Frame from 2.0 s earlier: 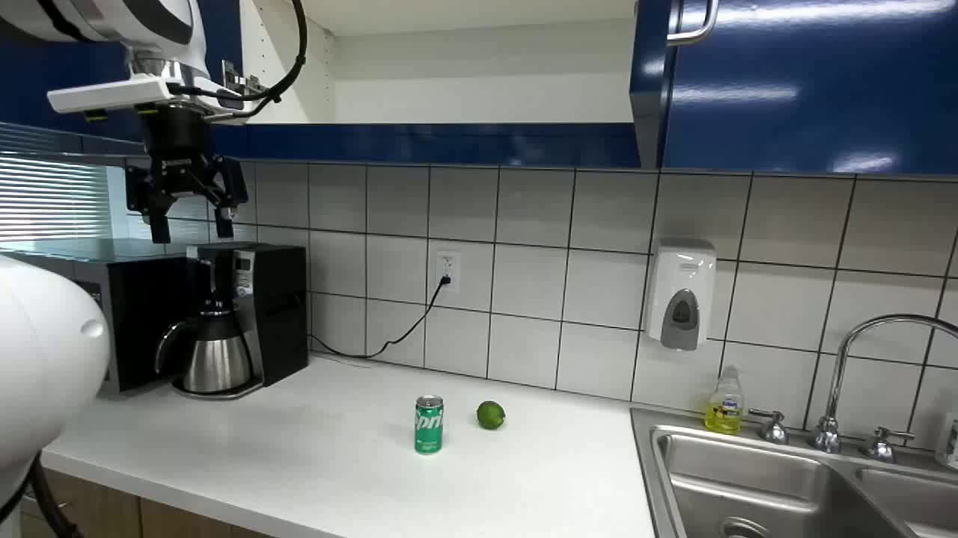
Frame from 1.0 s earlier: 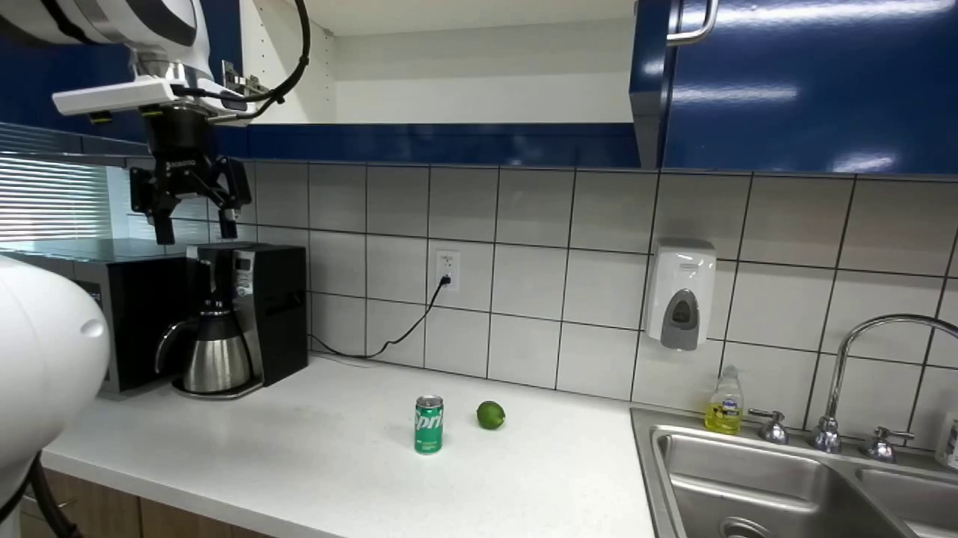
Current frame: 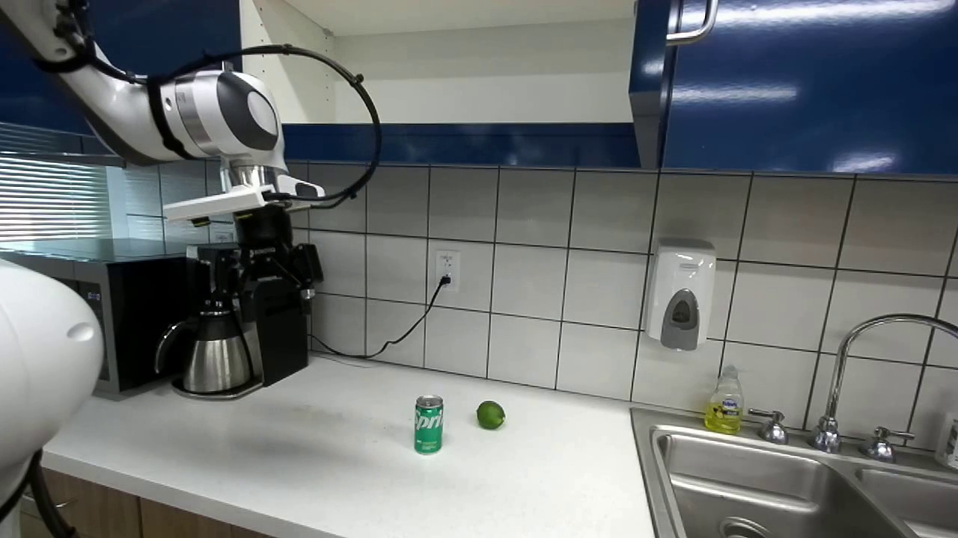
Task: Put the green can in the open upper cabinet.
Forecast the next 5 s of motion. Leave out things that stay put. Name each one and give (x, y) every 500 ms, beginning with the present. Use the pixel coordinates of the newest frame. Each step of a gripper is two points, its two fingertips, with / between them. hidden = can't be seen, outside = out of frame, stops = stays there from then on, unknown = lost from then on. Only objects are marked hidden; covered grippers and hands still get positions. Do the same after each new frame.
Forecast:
gripper: (305, 314)/(252, 322) (328, 351)/(278, 357) (339, 383)/(291, 389) (353, 411)/(307, 414) (372, 426)/(329, 428) (404, 431)/(362, 435) (420, 433)/(380, 436) (429, 430)/(392, 432) (436, 428)/(401, 429) (439, 429)/(404, 429) (443, 430)/(409, 429)

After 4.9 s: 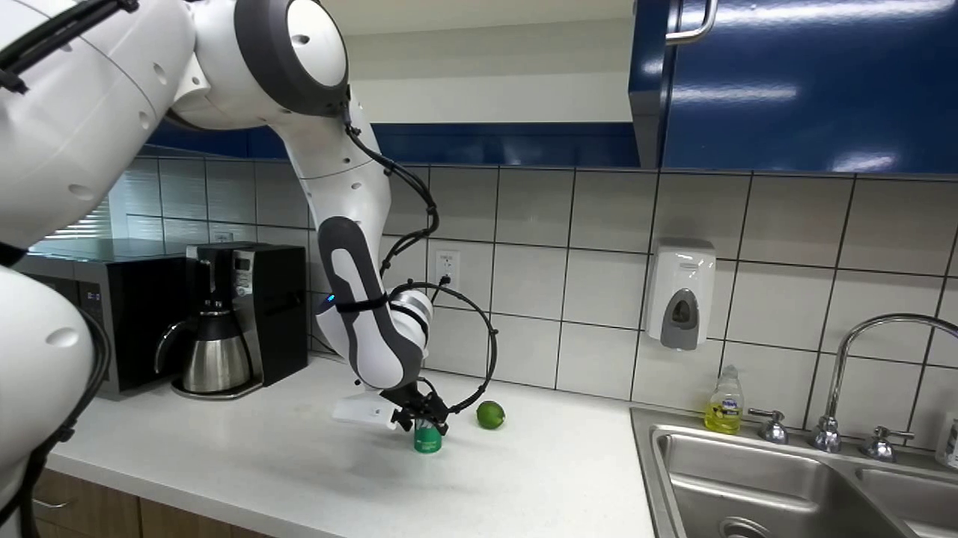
green soda can: (428, 424) (432, 423) (433, 423) (432, 423) (425, 419) (411, 406) (395, 381) (379, 345) (361, 312) (342, 282) (323, 254)
gripper: (443, 431)/(408, 429) (442, 430)/(419, 429) (441, 430)/(419, 429) (441, 430)/(418, 429) (434, 428)/(412, 427) (419, 414)/(396, 414) (404, 390)/(381, 392) (389, 351)/(365, 354) (371, 316)/(347, 320) (353, 288)/(329, 292) (335, 258)/(310, 263)

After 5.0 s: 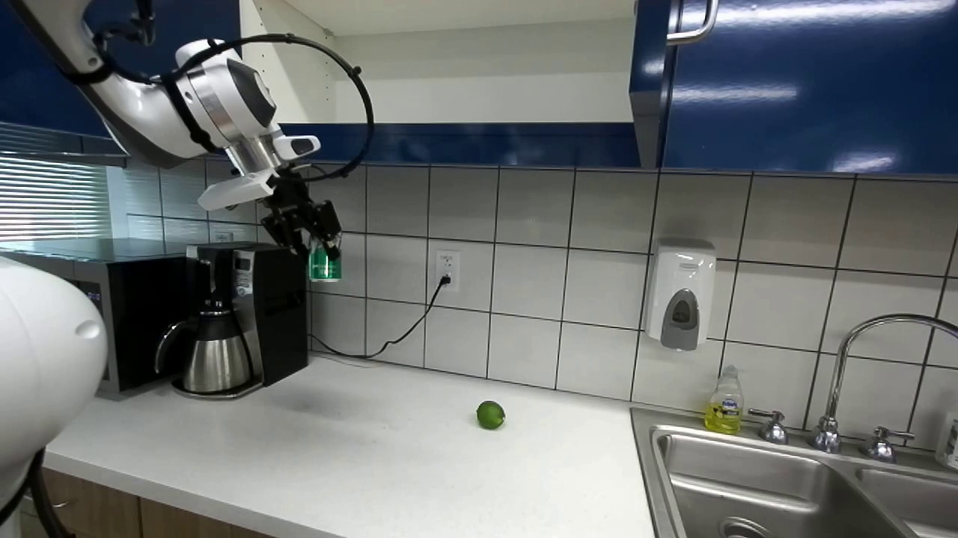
green soda can: (323, 254) (307, 214) (296, 176) (290, 138) (295, 113) (302, 92) (310, 74) (326, 81) (341, 88) (353, 94) (358, 97)
gripper: (335, 258)/(310, 263) (319, 215)/(293, 222) (308, 177)/(283, 186) (303, 136)/(278, 146) (304, 103)/(278, 113) (312, 83)/(287, 93) (322, 72)/(298, 82) (339, 77)/(317, 87) (356, 86)/(334, 95) (364, 98)/(342, 106) (367, 101)/(346, 109)

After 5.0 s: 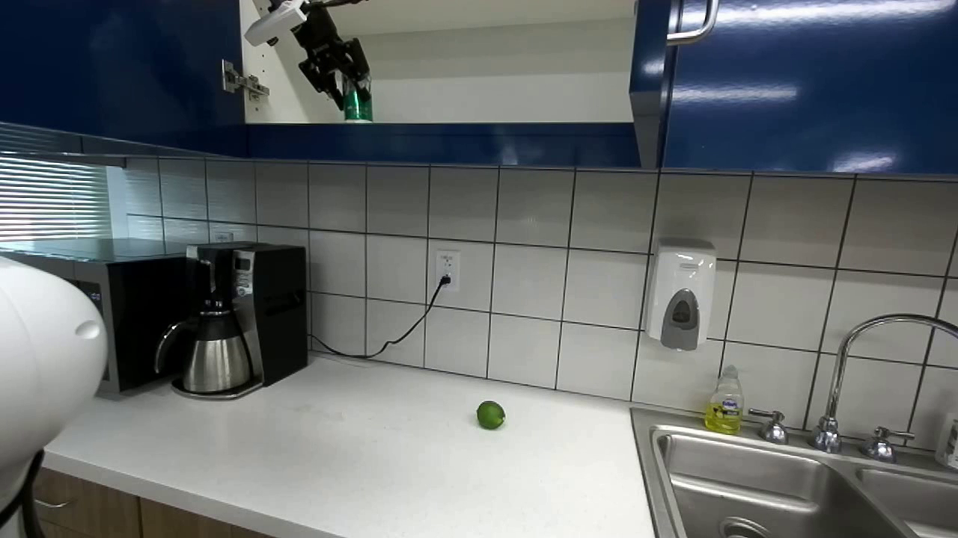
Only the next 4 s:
gripper: (367, 101)/(346, 109) (372, 96)/(343, 107) (373, 93)/(341, 104) (363, 87)/(331, 97) (344, 77)/(309, 87) (318, 88)/(281, 100) (302, 128)/(261, 143) (300, 170)/(258, 186) (300, 176)/(257, 192)

